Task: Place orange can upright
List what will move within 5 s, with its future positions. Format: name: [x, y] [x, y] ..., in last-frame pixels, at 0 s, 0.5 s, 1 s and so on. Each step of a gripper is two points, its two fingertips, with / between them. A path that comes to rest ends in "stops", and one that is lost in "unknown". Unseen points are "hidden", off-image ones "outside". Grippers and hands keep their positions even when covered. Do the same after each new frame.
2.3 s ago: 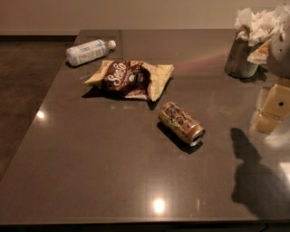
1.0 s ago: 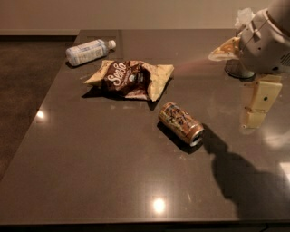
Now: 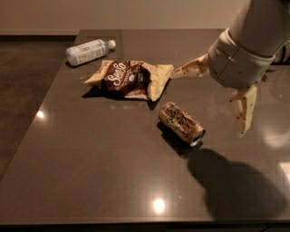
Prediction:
orange can: [182, 124] [182, 124] [182, 124] [182, 124] [182, 124] [182, 124] [182, 124] [182, 124] [179, 124] [174, 123] [172, 124]
robot gripper: [171, 76]/[241, 135] [164, 85]/[238, 131] [157, 94]/[236, 127] [150, 101]/[232, 123] [144, 106]/[226, 121] [141, 124]/[218, 118] [140, 135]/[212, 116] [143, 139]/[208, 119] [157, 139]/[196, 127] [162, 138]/[191, 129] [160, 138]/[187, 130]

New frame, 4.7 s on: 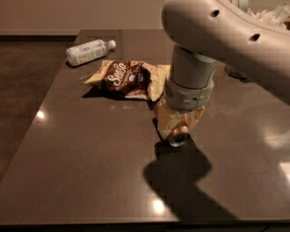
orange can: [173, 123] [171, 123] [167, 120] [163, 115] [160, 110] [162, 101] [161, 97] [164, 96] [171, 91] [183, 86] [195, 81]
robot gripper: [163, 138]/[189, 129] [158, 136]/[185, 130] [150, 129]/[181, 131] [144, 119]/[174, 130] [138, 109]/[167, 129] [139, 96]/[165, 121] [139, 89]/[164, 116] [142, 86]/[165, 115] [149, 76]/[167, 109] [166, 68]/[174, 101] [182, 61]/[181, 92]

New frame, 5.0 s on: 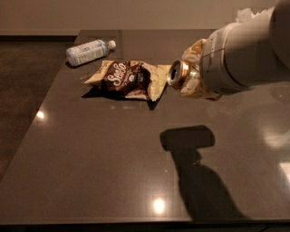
orange can: [195, 81] [192, 77] [191, 77] [200, 82] [196, 89] [190, 91] [182, 82] [172, 80] [168, 83] [167, 88] [168, 99]
robot gripper: [182, 61]/[181, 92] [179, 56]/[176, 89] [179, 55]/[175, 88] [194, 59]/[186, 89] [196, 65]/[186, 91] [196, 68]/[182, 88] [193, 62]/[176, 77] [186, 59]/[165, 76] [182, 61]/[160, 80] [181, 66]/[159, 87] [181, 77]/[159, 98]

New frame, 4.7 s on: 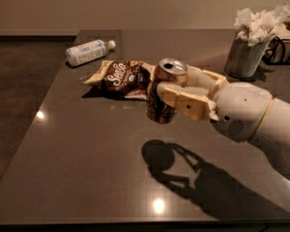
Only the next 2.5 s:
orange can: [166, 90] [168, 103] [170, 113] [171, 119] [171, 123] [171, 126]
robot gripper: [180, 68]/[158, 89] [182, 81]/[160, 103] [182, 91]/[161, 114] [182, 98]/[162, 122] [182, 101]/[162, 126] [182, 104]/[162, 129]

